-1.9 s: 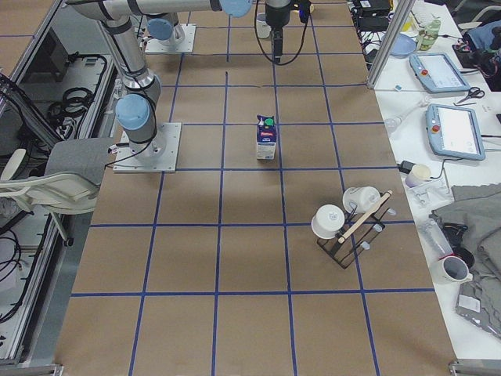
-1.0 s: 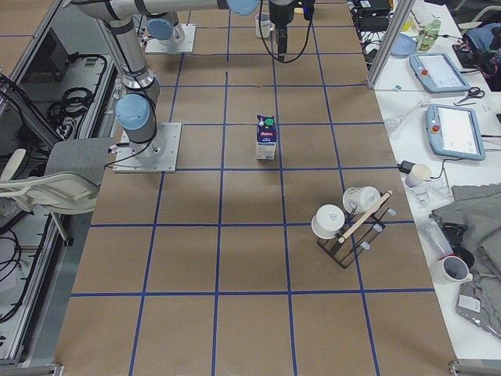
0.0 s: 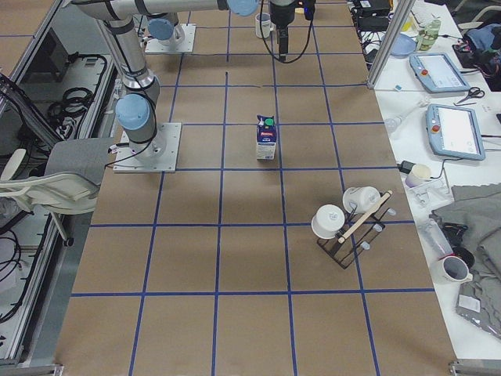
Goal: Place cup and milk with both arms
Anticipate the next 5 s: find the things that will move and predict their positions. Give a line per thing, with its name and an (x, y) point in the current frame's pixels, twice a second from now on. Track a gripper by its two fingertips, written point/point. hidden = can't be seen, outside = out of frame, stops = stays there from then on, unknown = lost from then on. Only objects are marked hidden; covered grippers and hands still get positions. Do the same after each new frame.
white mug: (263, 26) (263, 26) (263, 26) (263, 26) (263, 26) (264, 26) (266, 26) (268, 26) (266, 44) (264, 66) (260, 76)
left gripper: outside outside outside outside (263, 17)/(263, 14) (264, 17)/(264, 14) (266, 18)/(266, 15) (267, 18)/(267, 15) (265, 35)/(265, 32) (262, 56)/(262, 53) (257, 67)/(257, 63)

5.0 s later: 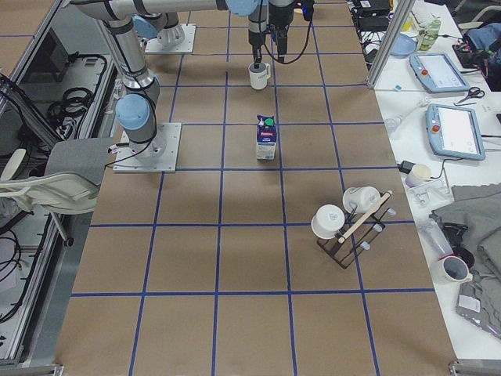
blue and white milk carton: (266, 138) (266, 138) (266, 138) (266, 138) (266, 138) (266, 138) (266, 138) (266, 138) (266, 138) (264, 139) (263, 125)
left gripper: (257, 68)/(257, 63) (266, 45)/(266, 40) (272, 28)/(272, 23) outside outside outside outside outside outside outside outside
right gripper: (281, 62)/(281, 56) (281, 62)/(281, 56) (281, 62)/(281, 56) (281, 62)/(281, 56) (281, 62)/(281, 56) (280, 84)/(280, 77) (279, 107)/(279, 100) (276, 120)/(276, 112) (271, 127)/(271, 119) (265, 128)/(265, 121) (262, 112)/(262, 107)

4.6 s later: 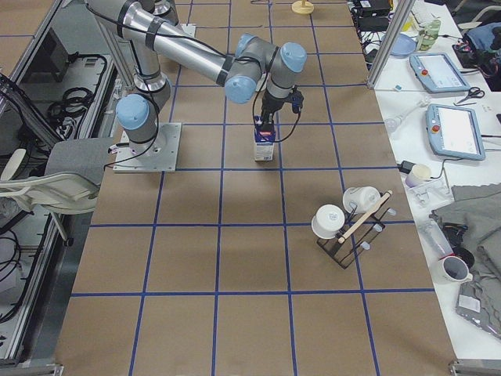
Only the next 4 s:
blue and white milk carton: (264, 139) (262, 121) (261, 103) (260, 86) stops
right gripper: (263, 127)/(263, 121) (262, 108)/(262, 103) (261, 89)/(261, 84) (260, 73)/(260, 68) (262, 71)/(262, 65) (264, 68)/(264, 61) (270, 60)/(270, 54) (277, 52)/(277, 46) (282, 46)/(282, 40)

